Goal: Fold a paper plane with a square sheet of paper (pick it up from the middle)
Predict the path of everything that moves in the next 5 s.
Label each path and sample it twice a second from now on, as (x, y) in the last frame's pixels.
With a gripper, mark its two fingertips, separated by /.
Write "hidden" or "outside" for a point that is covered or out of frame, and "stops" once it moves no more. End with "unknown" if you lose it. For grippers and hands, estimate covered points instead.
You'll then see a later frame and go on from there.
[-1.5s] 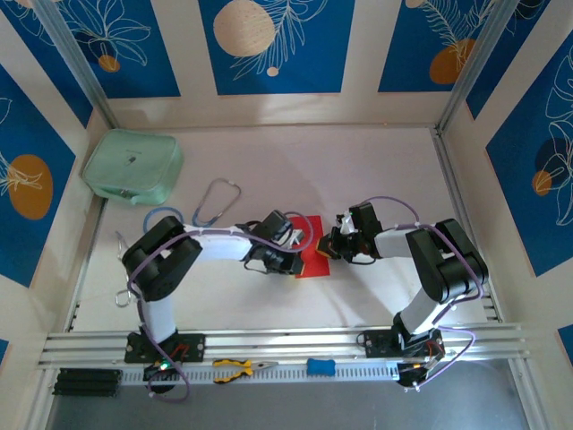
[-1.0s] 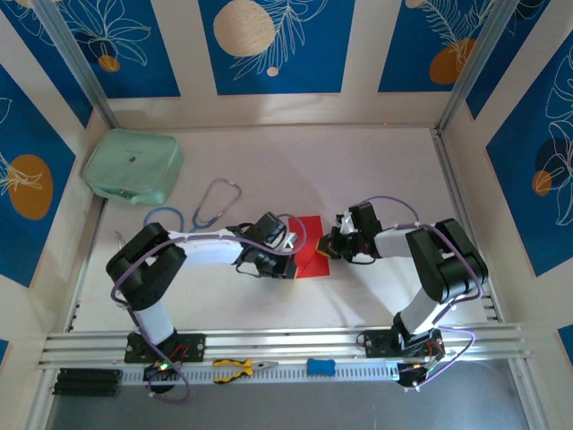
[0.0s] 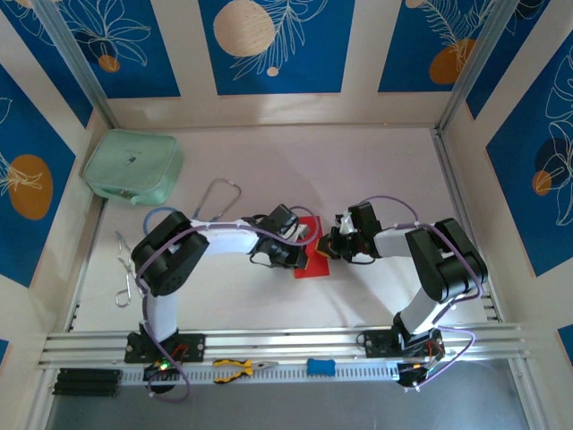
robot's left gripper: (304, 267)/(304, 267) (291, 276)/(292, 276) (297, 251)/(298, 251) (298, 252)/(298, 252) (296, 256)/(296, 256) (296, 256)/(296, 256) (296, 256)/(296, 256) (296, 256)/(296, 256) (296, 256)/(296, 256) (296, 256)/(296, 256) (292, 253)/(297, 254)
robot's right gripper: (317, 249)/(318, 249) (317, 249)/(318, 249) (317, 237)/(320, 240) (322, 258)/(328, 262) (321, 263)/(330, 269) (318, 261)/(327, 267) (314, 251)/(324, 258) (313, 242)/(321, 248) (314, 242)/(320, 247) (315, 240)/(318, 243) (317, 238)/(317, 239)

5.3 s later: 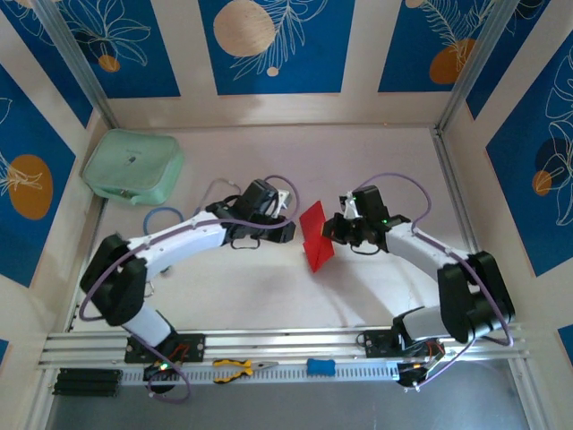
red folded paper: (317, 236) (338, 234) (340, 232) (342, 231) (338, 232) (316, 242) (311, 242) (306, 243) stops
robot's left gripper: (283, 230)/(291, 232) (244, 223)/(255, 222) (218, 224)/(230, 219) (219, 227)/(230, 221) (220, 227)/(231, 221) (215, 229)/(228, 224) (223, 228)/(237, 222) (254, 237)/(266, 233) (269, 247)/(281, 242) (276, 247)/(287, 242) (282, 247)/(292, 243)
robot's right gripper: (323, 233)/(323, 233) (342, 228)/(342, 228) (316, 241)/(318, 240) (301, 234)/(301, 234) (349, 224)/(349, 224) (303, 237)/(305, 236) (297, 231)/(309, 232) (324, 239)/(327, 240) (317, 242)/(318, 243) (315, 247)/(315, 247) (315, 247)/(315, 247)

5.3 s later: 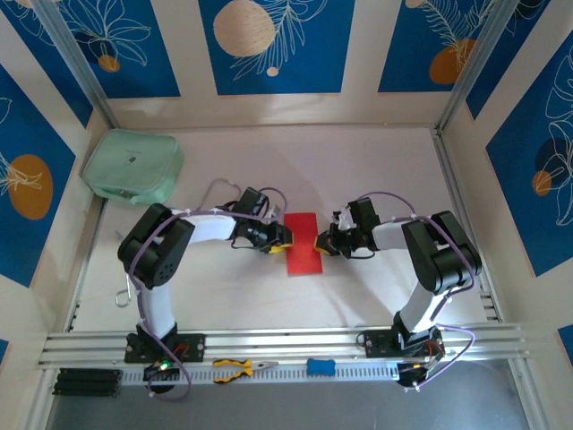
robot's left gripper: (285, 249)/(293, 245) (289, 247)/(294, 244) (290, 247)/(290, 247) (285, 248)/(286, 247) (285, 246)/(285, 246) (285, 246)/(285, 246) (285, 246)/(285, 246) (285, 246)/(285, 246) (285, 246)/(285, 246) (285, 247)/(285, 246) (265, 231)/(274, 225)
robot's right gripper: (315, 247)/(315, 247) (315, 247)/(315, 247) (315, 248)/(317, 249) (302, 248)/(314, 247) (283, 275)/(294, 258) (284, 277)/(292, 260) (287, 269)/(293, 259) (291, 267)/(294, 263) (290, 266)/(293, 262) (293, 264)/(293, 264) (296, 259)/(296, 259)

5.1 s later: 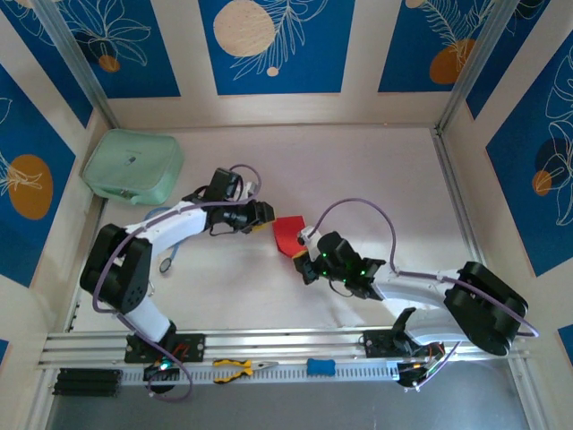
red folded paper: (293, 243) (291, 248) (289, 254) stops
robot's left gripper: (266, 225)/(275, 220) (278, 210)/(283, 209) (287, 218)/(290, 218) (292, 232)/(295, 232) (289, 239)/(290, 239) stops
robot's right gripper: (295, 258)/(296, 258) (289, 262)/(289, 262) (283, 273)/(283, 273) (278, 267)/(279, 267) (286, 268)/(286, 268) (293, 265)/(294, 265) (295, 263)/(296, 263) stops

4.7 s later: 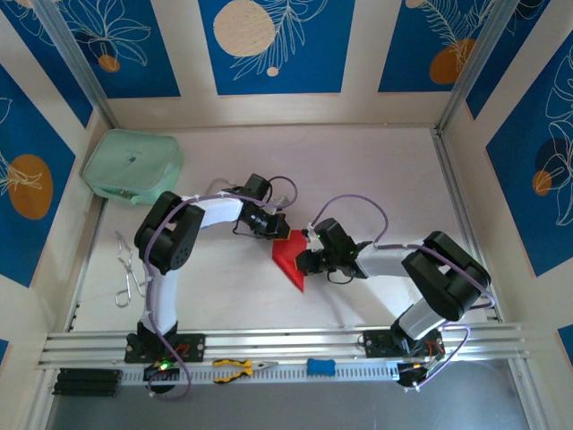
robot's left gripper: (289, 239)/(289, 239) (289, 239)/(289, 239) (289, 239)/(289, 239) (289, 239)/(289, 239) (288, 239)/(289, 239) (282, 229)/(288, 228) (275, 246)/(276, 246) (290, 259)/(291, 259) (288, 260)/(288, 260) (285, 264)/(286, 263) (284, 265)/(285, 265)

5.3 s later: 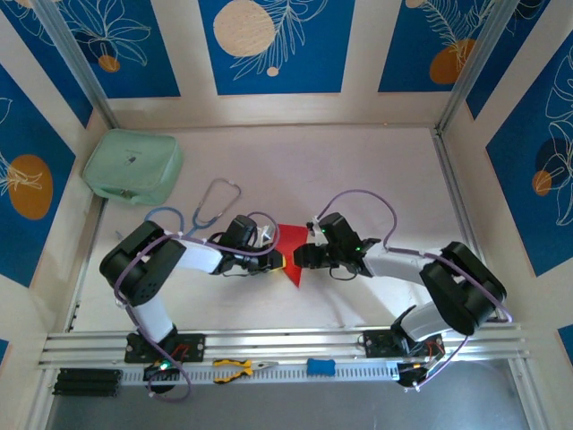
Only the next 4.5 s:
robot's left gripper: (284, 265)/(285, 265) (285, 265)/(285, 265) (285, 265)/(285, 265) (285, 265)/(286, 265) (285, 266)/(285, 265) (285, 266)/(285, 266) (280, 260)/(282, 260) (294, 271)/(295, 271) (299, 270)/(300, 270) (300, 269)/(300, 269)
robot's right gripper: (296, 257)/(305, 257) (286, 269)/(287, 269) (284, 275)/(284, 275) (288, 280)/(289, 280) (290, 282)/(290, 282) (300, 291)/(300, 291) (301, 291)/(302, 291) stops

